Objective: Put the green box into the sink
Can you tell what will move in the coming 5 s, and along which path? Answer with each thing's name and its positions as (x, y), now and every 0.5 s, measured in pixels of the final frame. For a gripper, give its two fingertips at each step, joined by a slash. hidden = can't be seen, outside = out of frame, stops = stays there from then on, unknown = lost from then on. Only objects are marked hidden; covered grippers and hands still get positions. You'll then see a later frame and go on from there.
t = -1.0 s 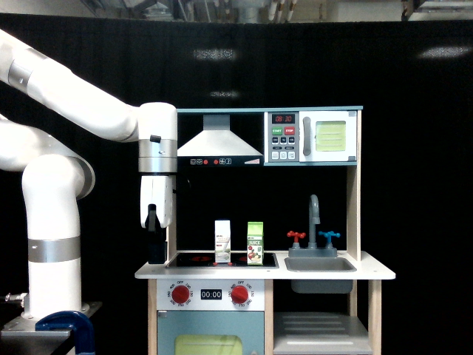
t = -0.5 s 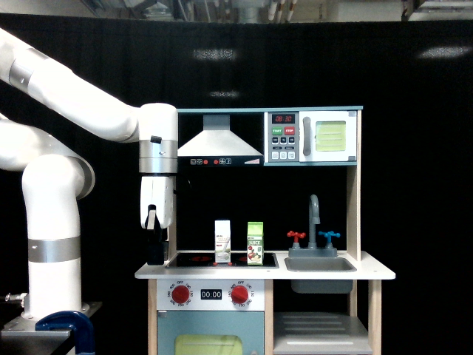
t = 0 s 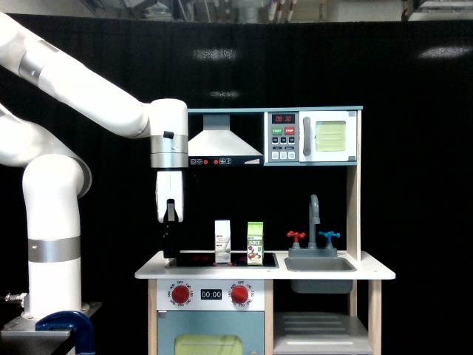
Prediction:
gripper: (168, 248)/(171, 256) (182, 243)/(201, 250) (202, 231)/(235, 236) (218, 222)/(255, 227) (222, 223)/(260, 228) (228, 224)/(264, 230) (234, 227)/(270, 233) (239, 229)/(274, 235) (240, 231)/(274, 237) (251, 239)/(259, 240) (262, 236)/(262, 236)

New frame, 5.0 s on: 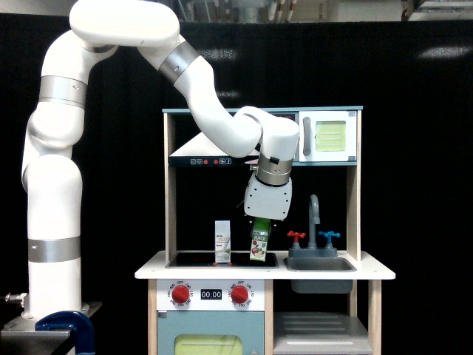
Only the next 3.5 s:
green juice carton: (260, 239) (285, 237) (304, 237) (314, 238) (316, 239) (326, 277) hidden hidden
gripper: (262, 236)/(262, 236) (285, 234)/(285, 234) (303, 235)/(303, 235) (313, 236)/(313, 236) (305, 231)/(331, 236) (301, 230)/(336, 235) (300, 230)/(334, 236) (291, 224)/(326, 230)

